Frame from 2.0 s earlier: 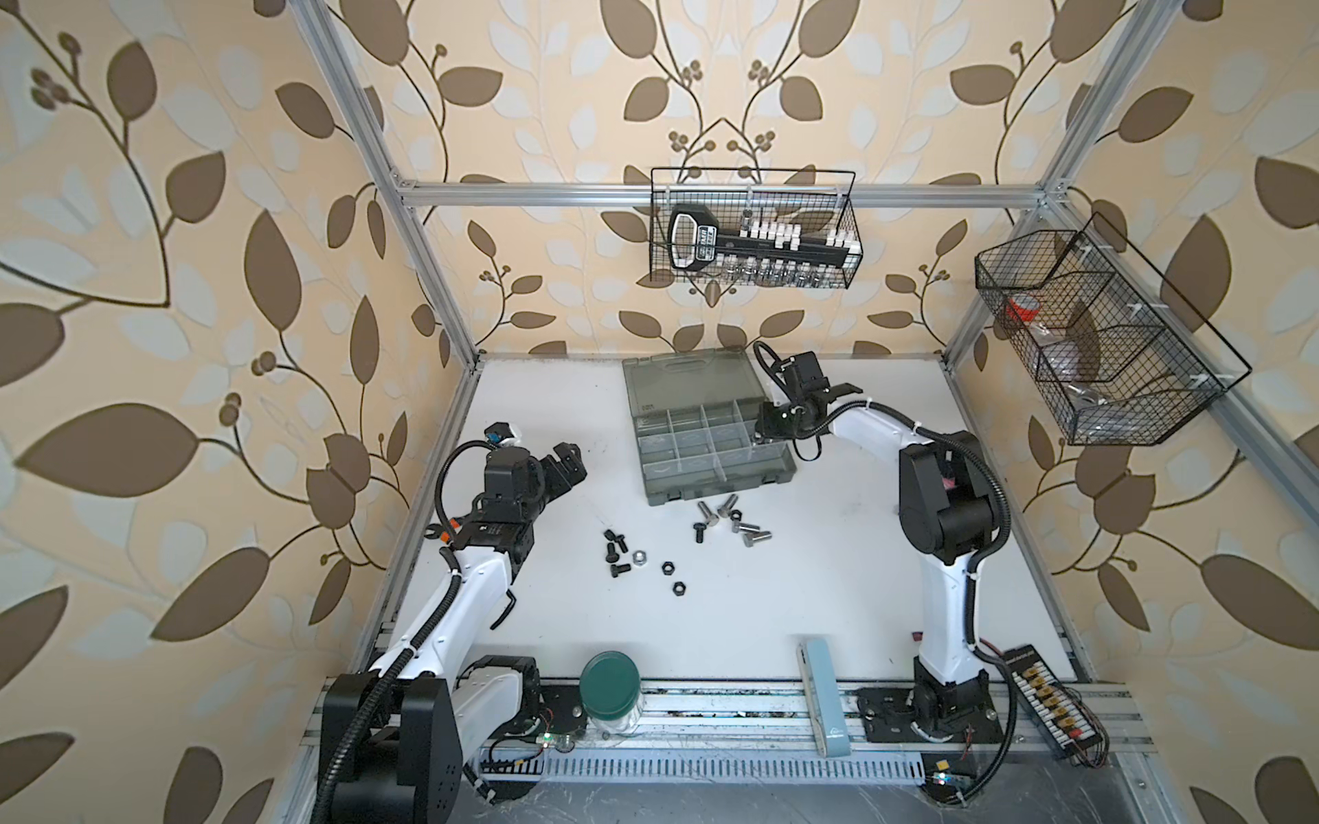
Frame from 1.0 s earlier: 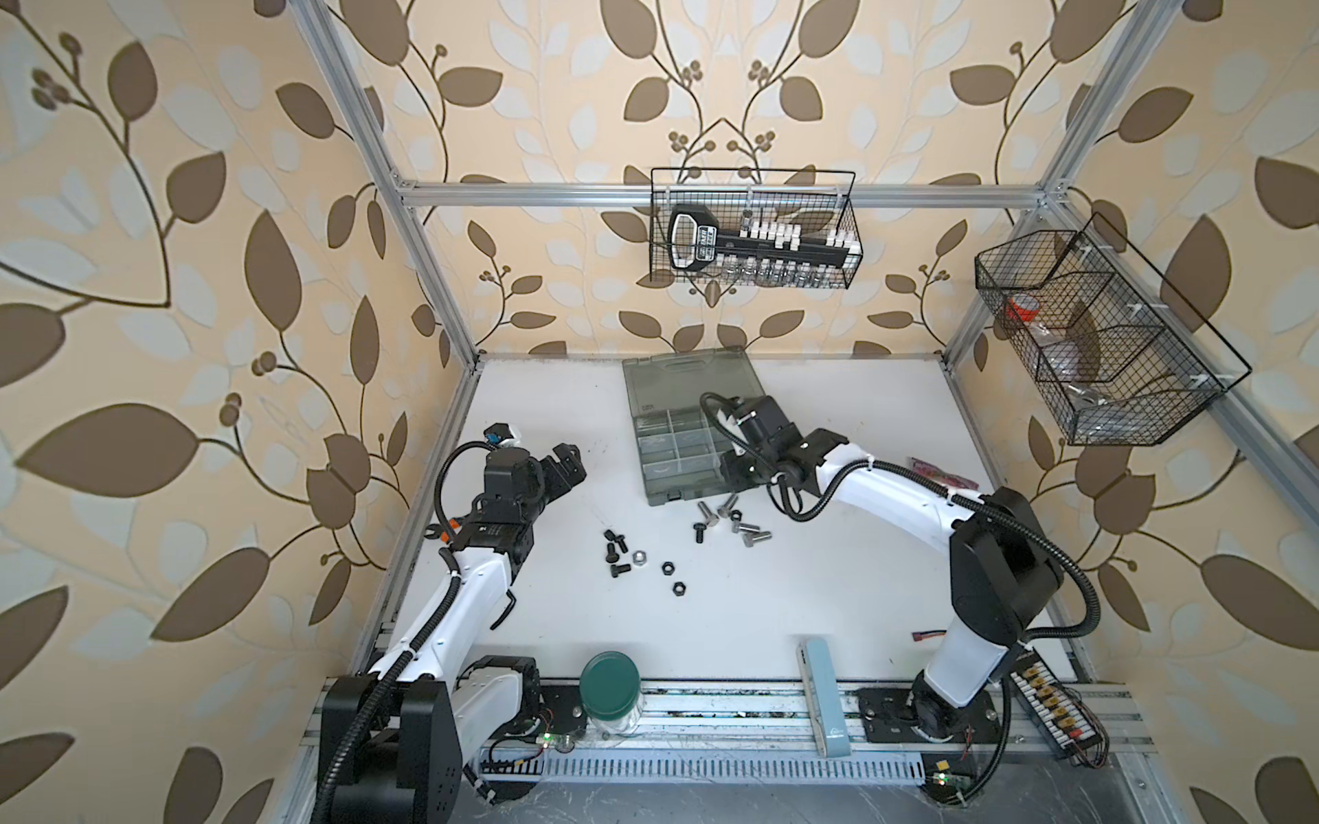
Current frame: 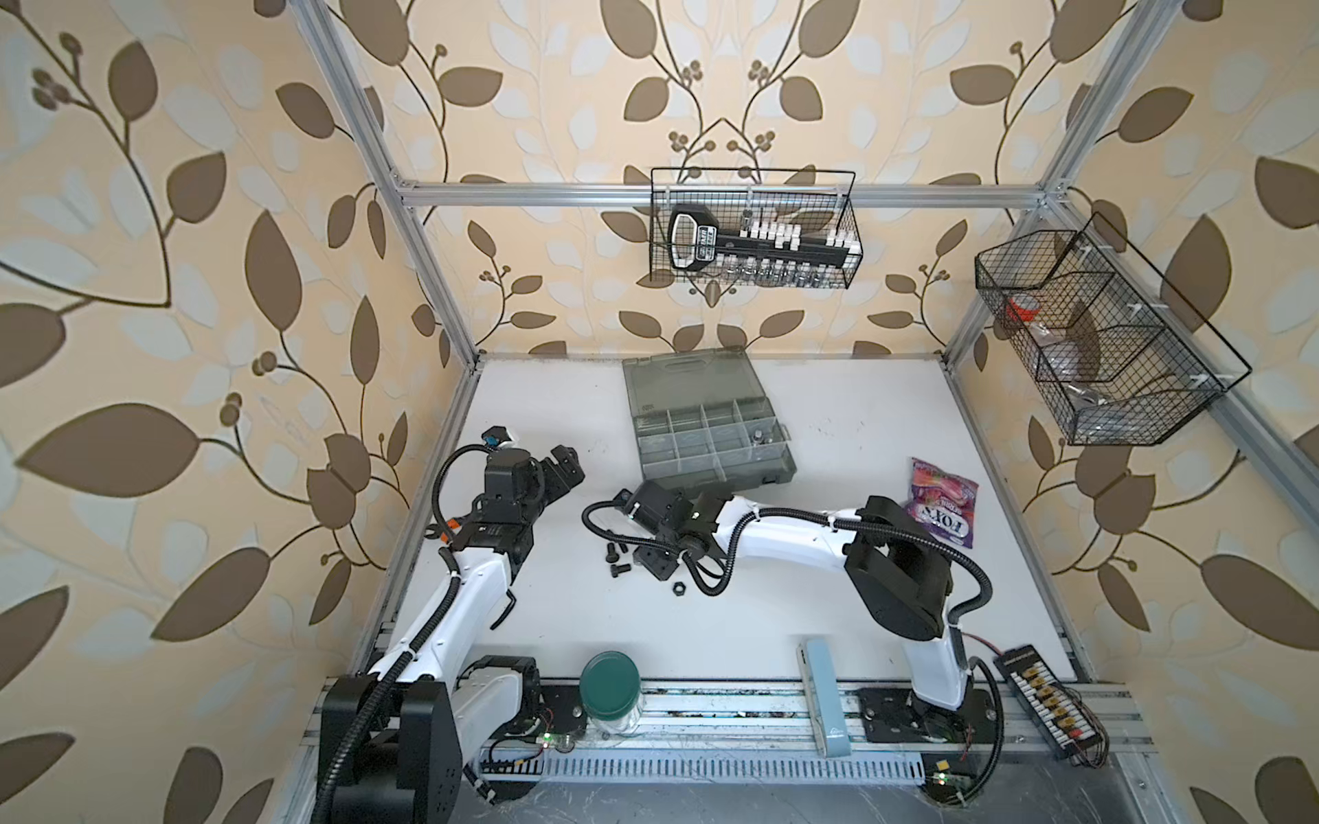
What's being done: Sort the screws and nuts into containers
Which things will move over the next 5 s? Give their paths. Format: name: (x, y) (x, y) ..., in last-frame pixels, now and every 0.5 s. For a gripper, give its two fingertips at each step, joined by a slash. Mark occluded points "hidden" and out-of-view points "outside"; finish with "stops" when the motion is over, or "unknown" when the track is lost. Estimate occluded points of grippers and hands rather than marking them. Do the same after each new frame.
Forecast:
robot's right gripper: (645, 562)/(665, 540) (635, 563)/(654, 541) (637, 564)/(652, 547) (635, 561)/(647, 547) (637, 558)/(645, 549) (647, 555)/(655, 546) (683, 488)/(692, 483) (768, 427)/(778, 426) stops

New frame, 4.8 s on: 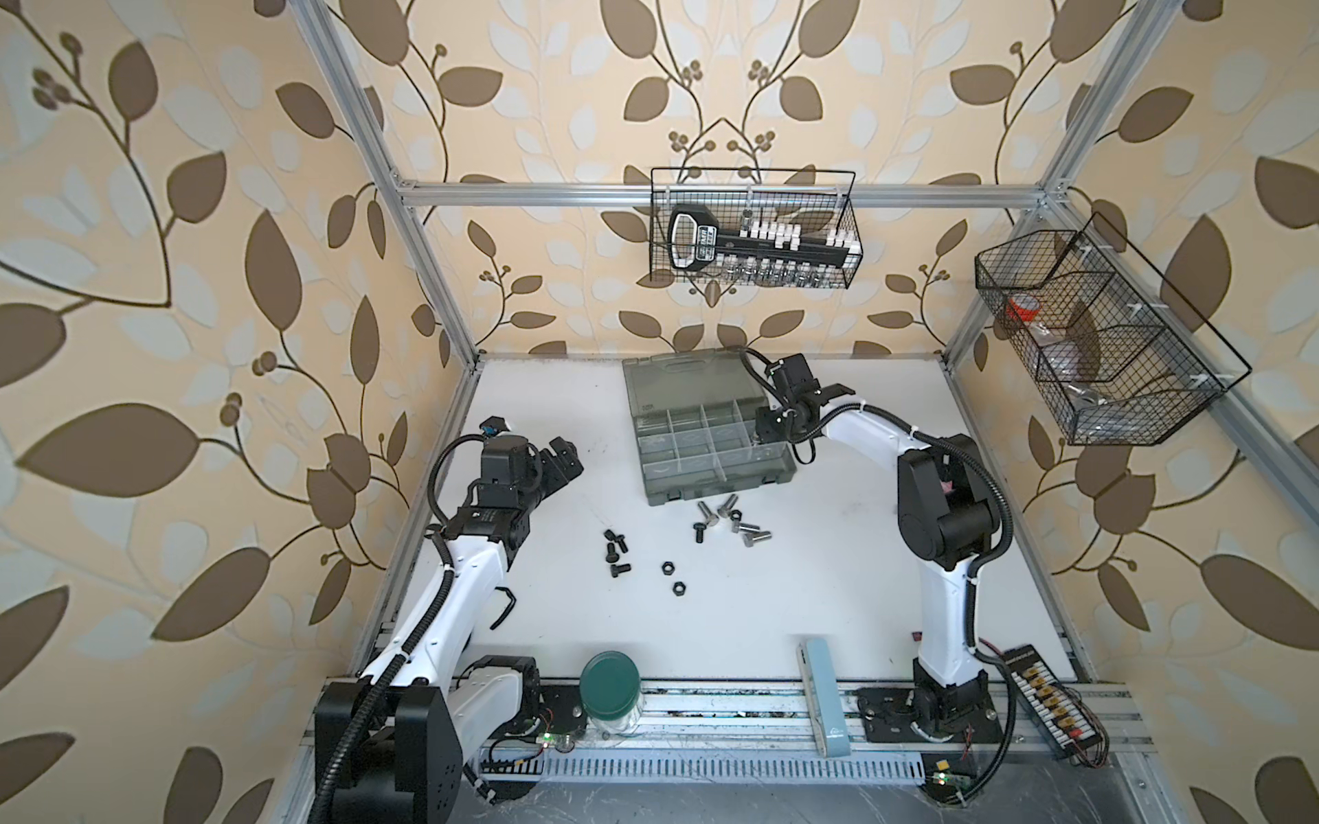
robot's left gripper: (530, 475)/(572, 447) (543, 523)/(588, 493) (587, 576)/(622, 558) (600, 577)/(628, 564) (618, 574)/(643, 565) (631, 580)/(657, 576) (625, 550)/(648, 552) (626, 567)/(649, 572) (637, 576)/(659, 581) (636, 572)/(657, 576) (639, 566)/(656, 568)
robot's right gripper: (758, 429)/(778, 428) (766, 430)/(812, 428) (771, 459)/(818, 459) stops

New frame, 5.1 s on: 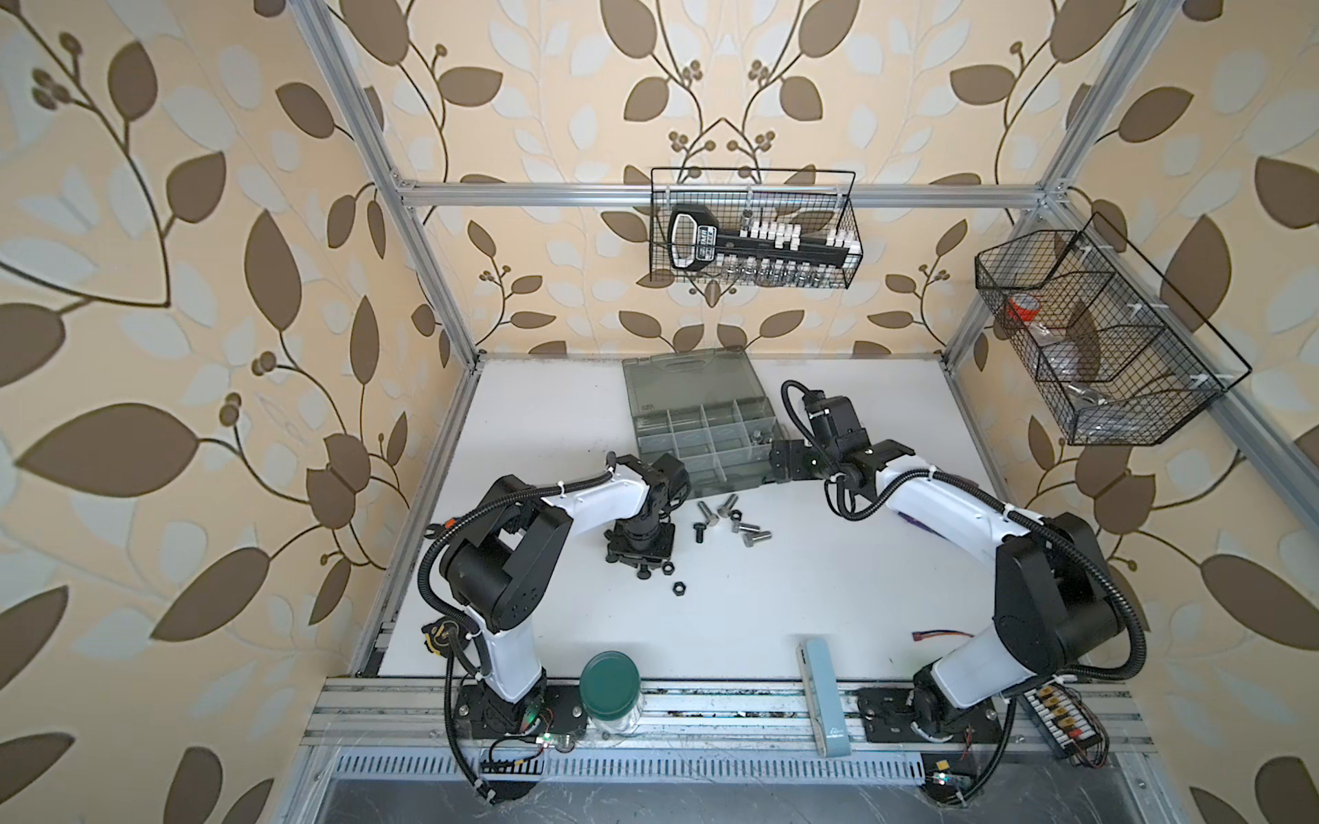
black bolt: (643, 569) (644, 567) (651, 552) (664, 491) (662, 456) (664, 461) (664, 467) (665, 473) (671, 479) (679, 485) (681, 487)
robot's left gripper: (640, 566)/(655, 568) (644, 567)/(651, 568) (652, 547)/(658, 548) (669, 479)/(675, 479) (659, 445)/(665, 445) (665, 456)/(670, 455) (667, 461)/(672, 460) (665, 469)/(670, 469) (665, 469)/(674, 469) (662, 467)/(674, 467) (622, 508)/(650, 502)

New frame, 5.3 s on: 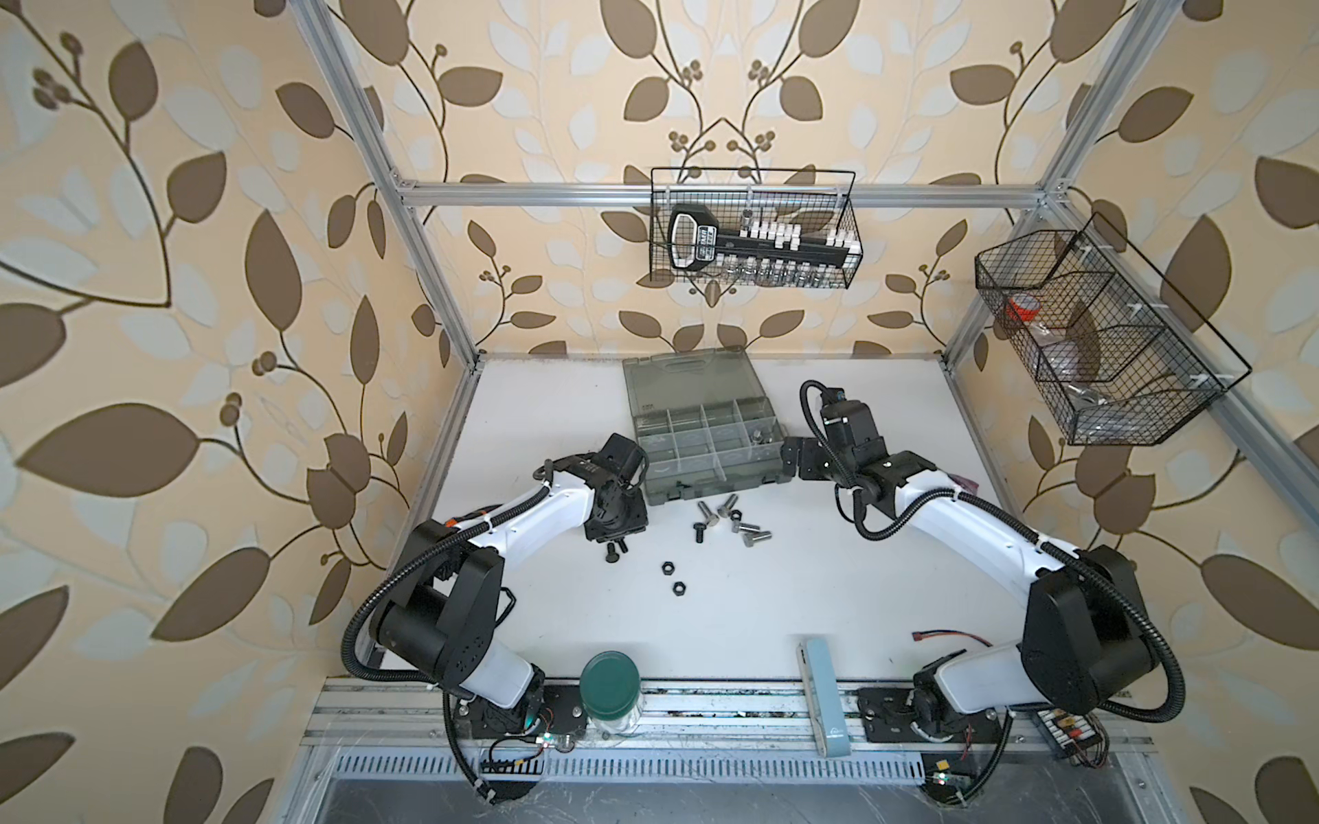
black bolt: (620, 542) (620, 542) (620, 542) hidden hidden hidden hidden hidden (670, 486) stops
robot's left gripper: (618, 530)/(639, 524) (618, 539)/(636, 534) (618, 543)/(636, 538) (624, 545)/(631, 543) (626, 538)/(630, 536) (652, 468)/(656, 467) (662, 477)/(667, 477) (657, 479)/(673, 477) (634, 487)/(657, 483) (587, 537)/(628, 526) (589, 550)/(619, 542)

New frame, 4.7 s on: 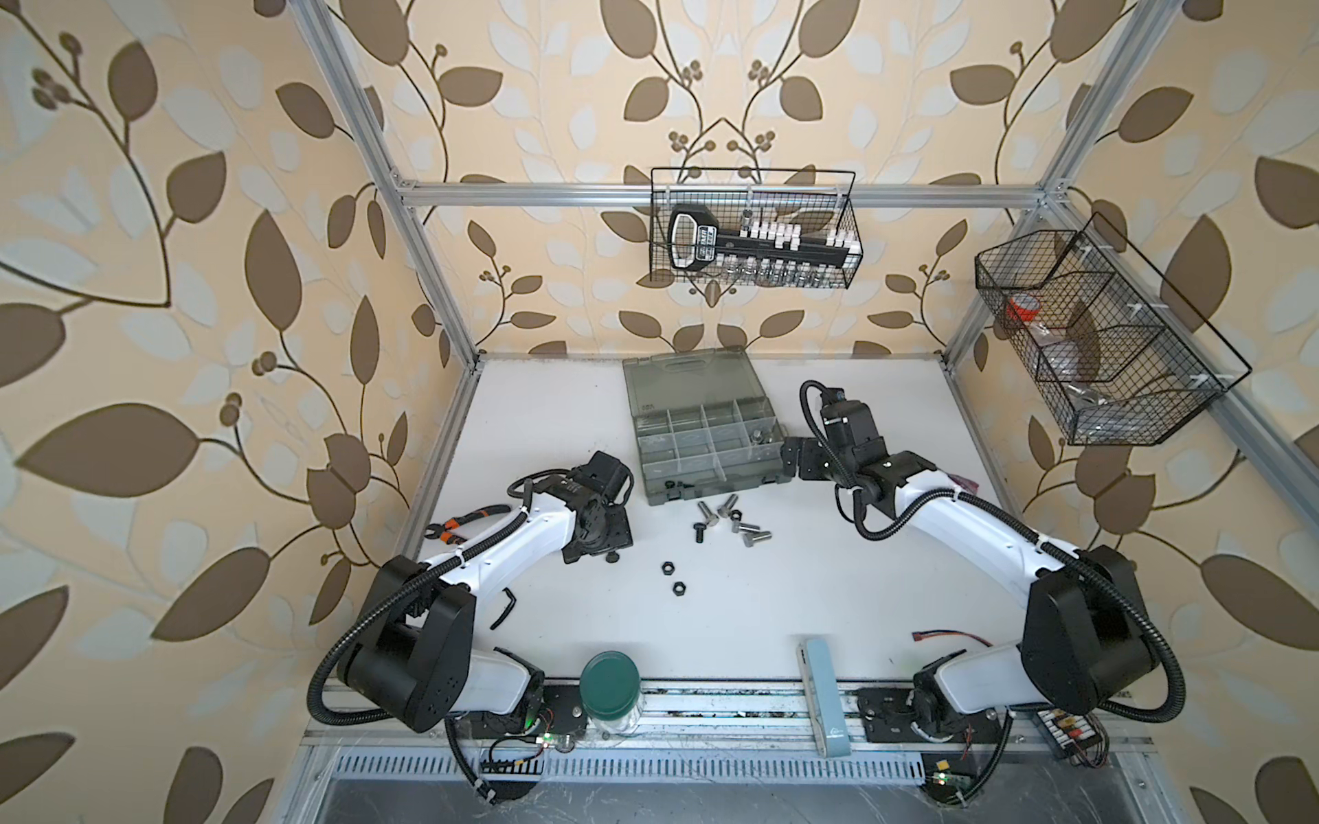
black bolt: (612, 552) (612, 552) (612, 552) (613, 550) (617, 541) (641, 514) (679, 475) (700, 468) hidden hidden hidden
robot's left gripper: (583, 548)/(620, 538) (594, 550)/(619, 543) (603, 549)/(617, 546) (608, 548)/(614, 547) (609, 547)/(615, 545) (637, 493)/(643, 491) (686, 455)/(691, 454) (703, 460)/(708, 459) (698, 466)/(714, 465) (695, 477)/(712, 477) (680, 511)/(711, 515)

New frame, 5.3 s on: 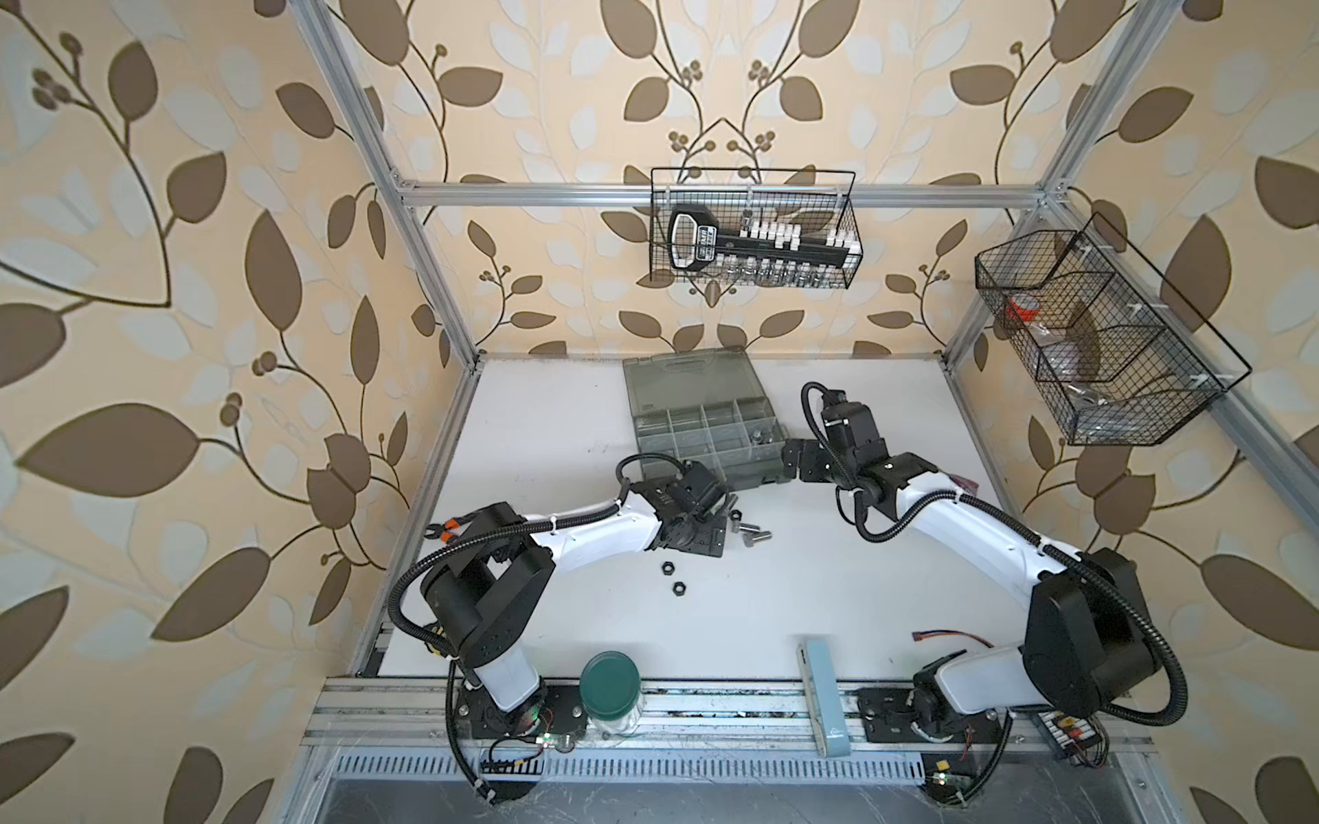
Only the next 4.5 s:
robot's left gripper: (665, 531)/(715, 539) (661, 537)/(711, 546) (661, 542)/(705, 550) (665, 540)/(704, 547) (681, 532)/(711, 537) (692, 535)/(702, 537) (693, 536)/(699, 537) (696, 504)/(702, 505) (692, 468)/(698, 468) (697, 482)/(702, 482)

